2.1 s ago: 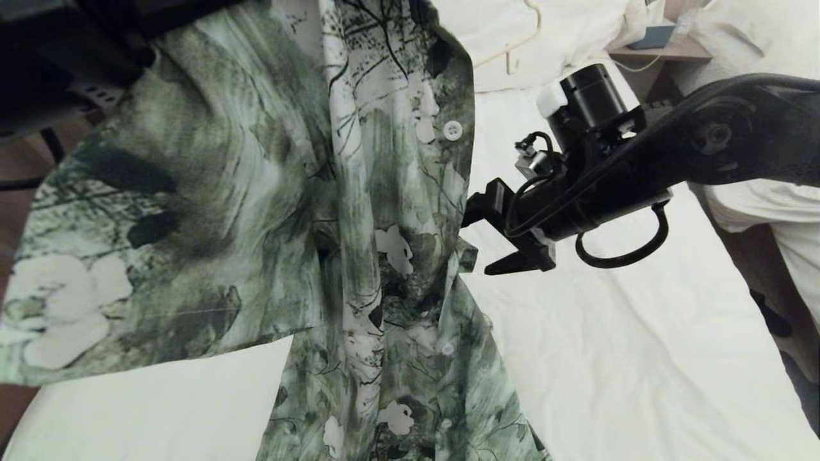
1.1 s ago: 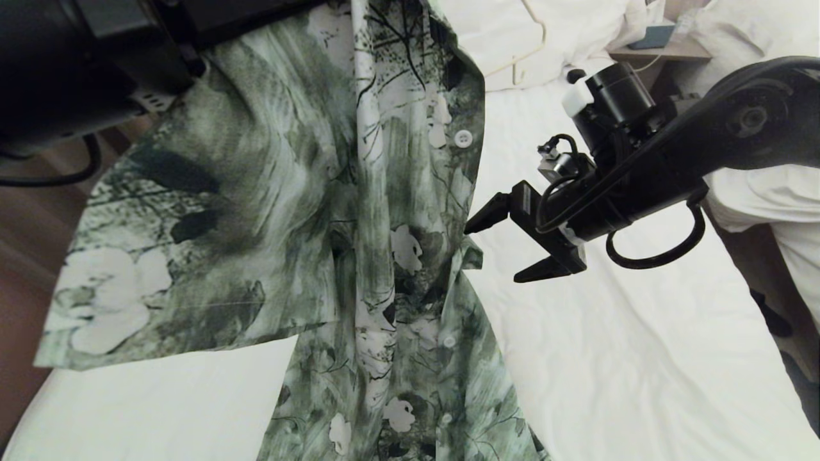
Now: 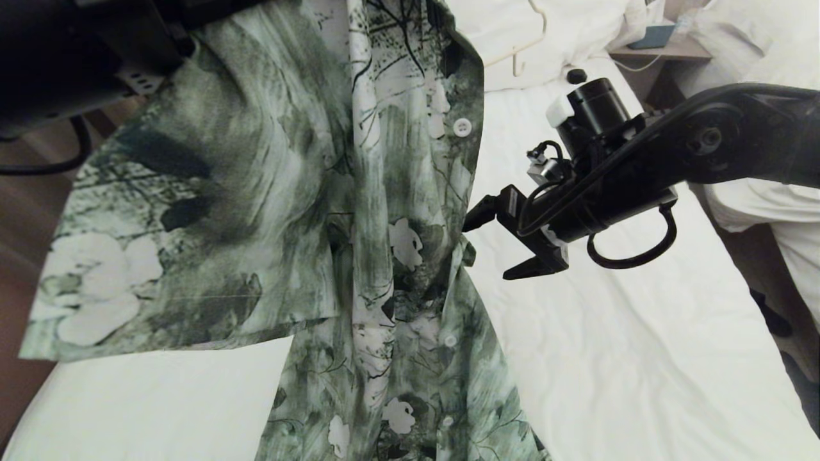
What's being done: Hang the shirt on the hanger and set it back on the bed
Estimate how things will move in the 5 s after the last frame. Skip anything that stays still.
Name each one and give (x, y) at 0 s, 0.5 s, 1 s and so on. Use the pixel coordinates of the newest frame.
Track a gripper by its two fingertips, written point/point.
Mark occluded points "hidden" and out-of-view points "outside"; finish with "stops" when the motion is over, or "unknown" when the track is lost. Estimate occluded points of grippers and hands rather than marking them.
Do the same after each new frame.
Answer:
green floral shirt: (310, 228) (305, 223) (306, 222) (308, 221) (316, 240) (324, 245) (331, 236) (333, 231) (331, 224) (330, 219) (325, 214)
beige wire hanger: (436, 56) (437, 42) (439, 40) (440, 41) (433, 79) (433, 92) (440, 76) (446, 67) (447, 56) (447, 48) (448, 38)
robot's left gripper: outside outside outside outside (341, 16)/(344, 12) (343, 45)/(346, 41) (362, 0)/outside outside outside outside outside
robot's right gripper: (450, 237)/(505, 278) (441, 231)/(494, 271) (440, 241)/(478, 269) (459, 255)/(460, 256) (496, 223)/(497, 224) (508, 215)/(509, 216) (481, 234)/(502, 253) (469, 228)/(509, 265) (453, 230)/(501, 272) (452, 228)/(504, 274) (441, 225)/(491, 269)

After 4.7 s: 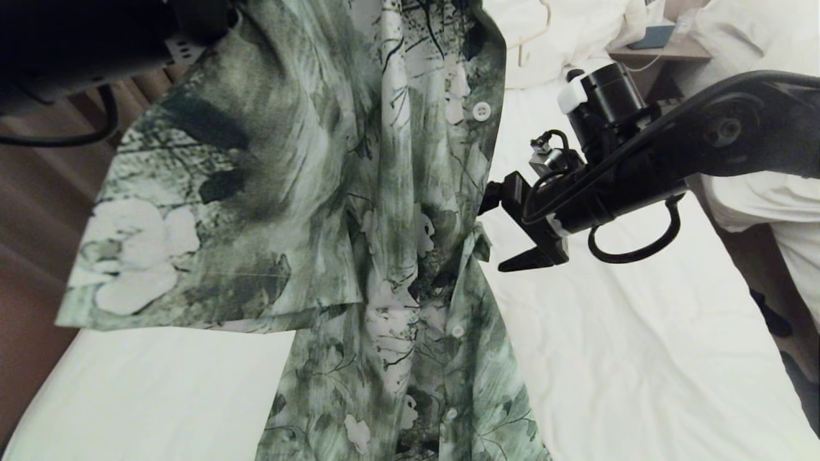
green floral shirt: (329, 218) (321, 212) (312, 205) (303, 198) (320, 221) (320, 266) (343, 301) (371, 325) (396, 311) (417, 295) (432, 303)
beige wire hanger: (447, 45) (448, 32) (445, 21) (432, 12) (416, 66) (411, 137) (413, 191) (416, 232) (402, 262) (378, 305) (383, 303)
robot's left gripper: outside outside outside outside outside (325, 87)/(328, 84) (330, 162)/(333, 161) (364, 233)/(368, 234) (385, 177)/(388, 177) (375, 157)/(378, 156) (422, 180)/(424, 180)
robot's right gripper: (448, 225)/(500, 270) (431, 225)/(480, 269) (430, 232)/(470, 266) (450, 240)/(451, 241) (495, 194)/(495, 196) (515, 182)/(516, 184) (516, 178)/(517, 180) (512, 174)/(513, 175) (511, 167)/(512, 168) (536, 154)/(537, 155) (526, 150)/(527, 151)

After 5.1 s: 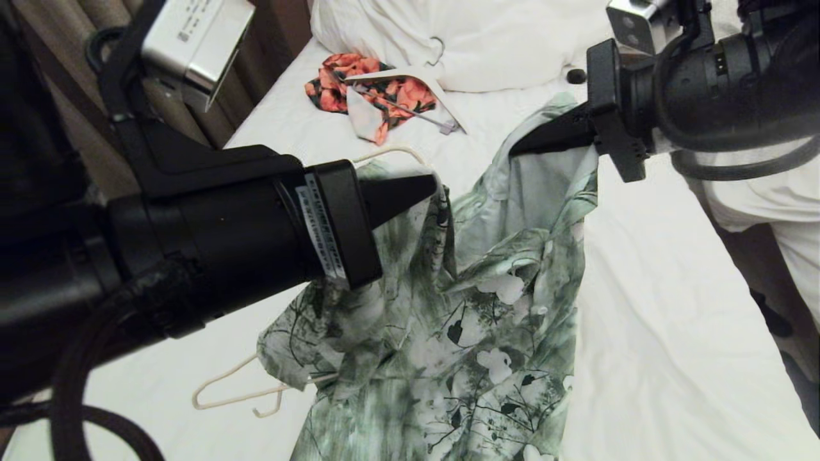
green floral shirt: (436, 305) (436, 335) (439, 360) (443, 378) (448, 375) (446, 376) (447, 376) (450, 377) stops
beige wire hanger: (384, 302) (401, 335) (414, 368) (410, 391) (414, 391) (414, 391) (415, 394) (418, 397) stops
robot's left gripper: (429, 186)/(432, 186) (434, 207)/(436, 208) (438, 292)/(441, 293) (430, 330)/(432, 331) (455, 330)/(458, 331) (471, 320)/(474, 321) (479, 325)/(482, 326) (490, 337)/(493, 338) (499, 347)/(502, 349) (500, 346)/(502, 348) (498, 339)/(500, 341)
robot's right gripper: (510, 154)/(512, 155) (486, 198)/(487, 199) (461, 259)/(463, 259) (487, 324)/(488, 324) (523, 350)/(544, 349) (550, 346)/(607, 341) (568, 301)/(604, 301) (494, 278)/(495, 278) (411, 287)/(453, 277) (380, 308)/(442, 287) (366, 305)/(433, 281)

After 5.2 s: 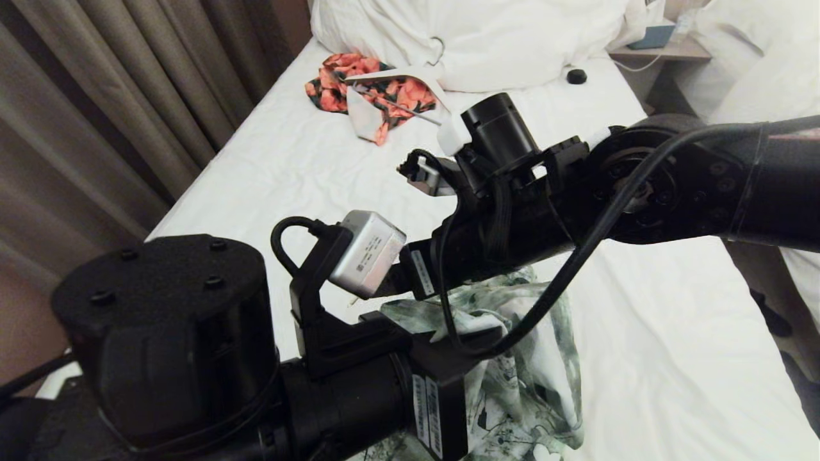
green floral shirt: (454, 378) (454, 375) (449, 370) (447, 368) (445, 360) (438, 352) (438, 353) (438, 355) (441, 353) (451, 338) (468, 305)
beige wire hanger: (420, 396) (425, 387) (428, 365) (429, 334) (441, 305) (440, 293) (447, 282) (446, 277) (448, 269) (461, 239) (482, 178)
robot's left gripper: (496, 334)/(499, 336) (495, 332)/(497, 333) (493, 327)/(495, 329) (459, 285)/(462, 286) (412, 270)/(414, 271) (380, 253)/(382, 253) (366, 294)/(368, 296) (339, 291)/(341, 292) (317, 285)/(353, 314) (257, 273)/(305, 320) (212, 323)/(213, 326)
robot's right gripper: (366, 298)/(433, 276) (391, 282)/(424, 272) (402, 241)/(406, 241) (432, 228)/(436, 228) (455, 191)/(459, 191) (462, 172)/(466, 172) (476, 159)/(479, 160) (482, 158)/(486, 158) (484, 152)/(488, 152) (502, 117)/(506, 118) (521, 61)/(526, 60)

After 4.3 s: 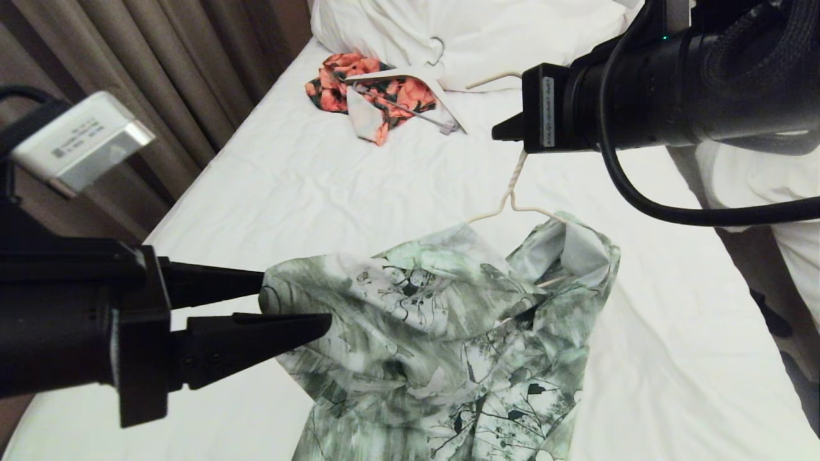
green floral shirt: (445, 348) (462, 316) (480, 284) (498, 253) (511, 246) (523, 240) (519, 242) (517, 243) stops
beige wire hanger: (454, 260) (475, 198) (495, 137) (516, 79) (531, 68) (544, 58) (538, 64) (533, 68) (530, 70) (527, 73) (525, 75)
robot's left gripper: (279, 282)/(325, 327) (227, 287)/(249, 315) (191, 323)/(192, 324) (195, 260)/(196, 261) (318, 203)/(320, 203) (391, 172)/(393, 172) (388, 153)/(438, 146) (389, 154)/(456, 143) (381, 148)/(447, 136) (408, 142)/(410, 142) (402, 160)/(403, 160)
robot's right gripper: (496, 135)/(500, 135) (519, 85)/(524, 85) outside outside outside outside outside outside outside outside outside

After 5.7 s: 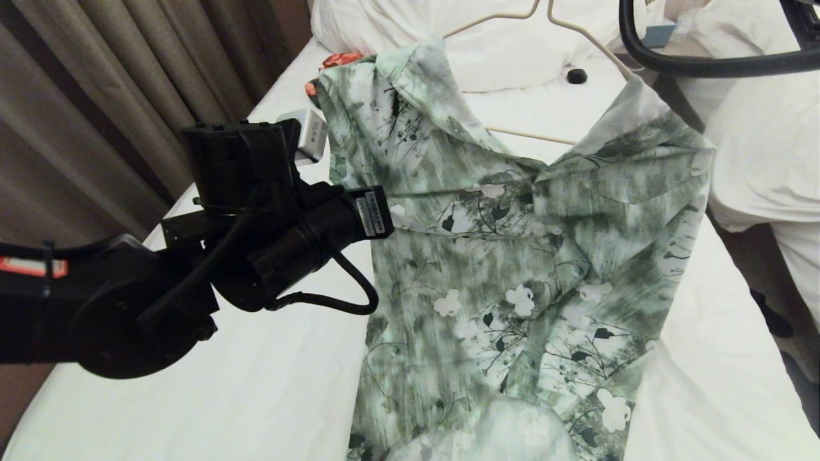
green floral shirt: (506, 252) (506, 254) (506, 254) (510, 262) (507, 266) (500, 265) (496, 264) (493, 263) (478, 260) stops
beige wire hanger: (520, 73) (520, 72) (520, 73) (519, 86) (511, 90) (502, 92) (497, 93) (492, 94) (469, 97) stops
robot's left gripper: (379, 196)/(380, 196) (366, 199)/(367, 199) (358, 201)/(359, 201) (331, 194)/(372, 191) (393, 201)/(395, 201) (470, 186)/(472, 186) (502, 151)/(503, 152) (514, 167)/(551, 182) (511, 157)/(588, 186) (507, 170)/(594, 204) (498, 175)/(585, 211)

